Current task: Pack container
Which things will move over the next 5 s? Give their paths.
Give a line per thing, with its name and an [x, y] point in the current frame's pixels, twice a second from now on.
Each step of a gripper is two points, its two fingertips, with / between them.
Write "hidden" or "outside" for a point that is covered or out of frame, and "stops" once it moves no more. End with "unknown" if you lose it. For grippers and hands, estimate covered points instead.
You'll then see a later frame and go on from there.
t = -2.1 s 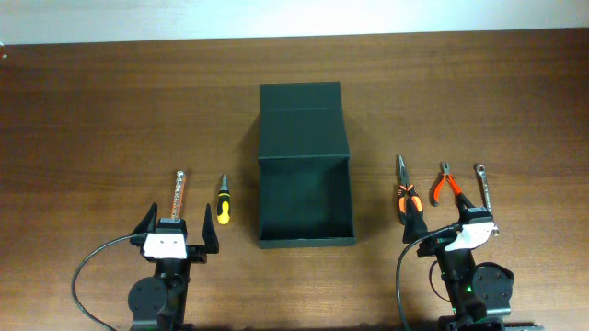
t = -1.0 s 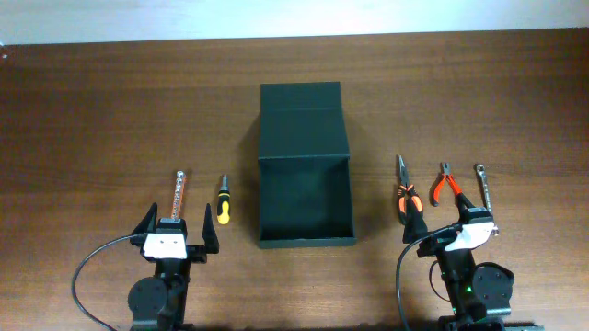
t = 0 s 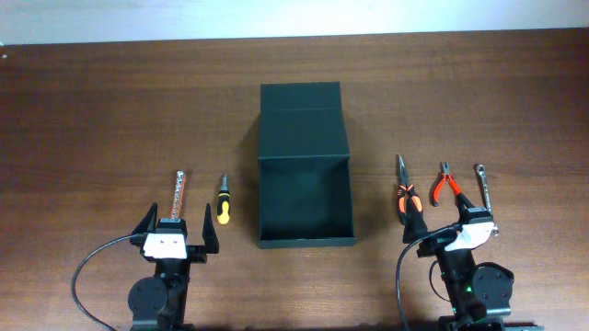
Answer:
robot's right gripper: [411, 201]/[457, 196] [411, 201]/[457, 196] [411, 201]/[457, 196] [400, 206]/[443, 195] [444, 172]/[502, 173] [418, 182]/[466, 180] [434, 166]/[482, 163] [458, 157]/[506, 159] [485, 165]/[532, 171] [485, 171]/[531, 171] [477, 180]/[520, 181]

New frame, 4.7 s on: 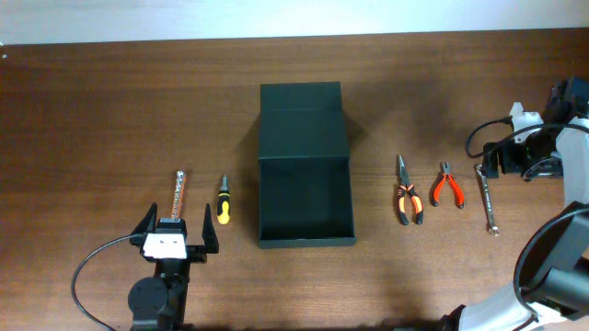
robot's right gripper: [484, 173]/[530, 172] [474, 184]/[516, 185] [470, 187]/[511, 189] [469, 187]/[509, 189] [468, 191]/[508, 192] [468, 192]/[507, 192] [469, 191]/[509, 191] [471, 191]/[511, 191] [472, 192]/[513, 191] [482, 192]/[503, 192] [485, 189]/[486, 189]

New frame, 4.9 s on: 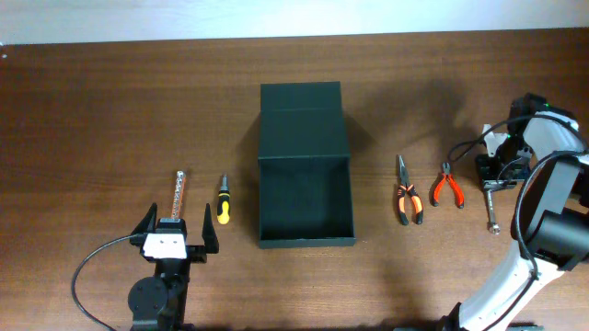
silver wrench: [490, 198] [480, 154] [471, 109] [371, 122] [316, 164] [310, 187] [309, 198] [310, 205] stops
robot's right gripper: [487, 190]/[487, 190] [484, 180]/[484, 180] [491, 97]/[492, 97] [356, 107]/[357, 107] [299, 162]/[299, 162] [301, 184]/[301, 184] [297, 191]/[297, 191] [301, 200]/[301, 200] [293, 208]/[304, 191] [289, 175]/[317, 141] [366, 106]/[417, 87]

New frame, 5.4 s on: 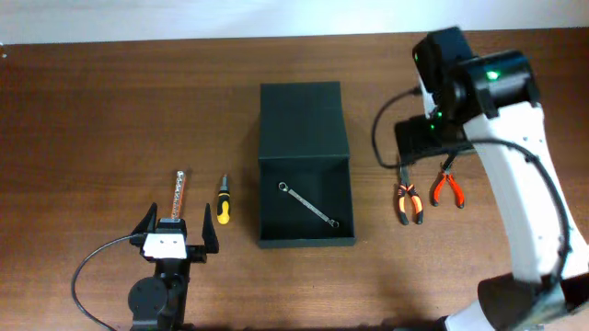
robot's right gripper: [412, 157]/[467, 147] [470, 141]/[521, 146] [464, 152]/[511, 152] [461, 158]/[506, 156] [444, 189]/[485, 188] [446, 186]/[485, 180] [456, 187]/[497, 182] [456, 188]/[497, 184] [451, 191]/[490, 187] [453, 191]/[493, 187] [446, 191]/[485, 184]

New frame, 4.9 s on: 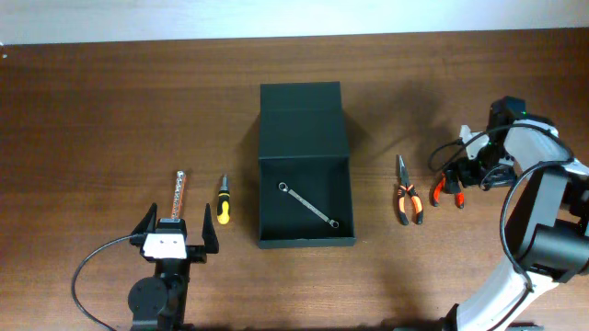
small red-handled cutters: [447, 186] [447, 186] [447, 186] [448, 185] [453, 184] [457, 172] [450, 125] [375, 123] [339, 157] [319, 185] [320, 197]
robot's right gripper: [448, 191]/[487, 185] [445, 192]/[485, 184] [447, 191]/[483, 184] [447, 191]/[482, 184] [457, 188]/[468, 186] [463, 184]/[463, 184] [469, 115]/[469, 115] [360, 128]/[360, 128] [320, 162]/[321, 161] [322, 185]/[322, 185] [324, 198]/[326, 196]

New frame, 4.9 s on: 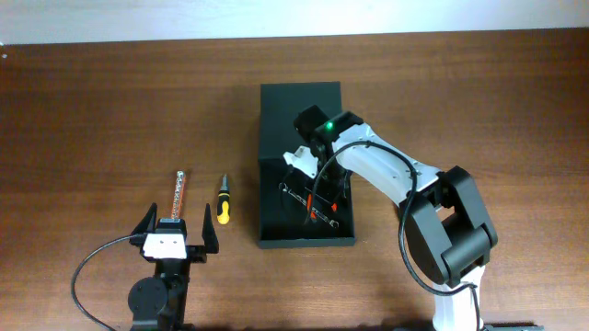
robot's right gripper: [325, 198]/[325, 197] [321, 206]/[331, 192] [295, 143]/[323, 104] [387, 92]/[437, 67] [429, 143]/[483, 129] [418, 183]/[462, 178] [411, 180]/[453, 175] [413, 192]/[455, 187] [412, 192]/[454, 187] [417, 197]/[457, 191] [418, 197]/[458, 191]

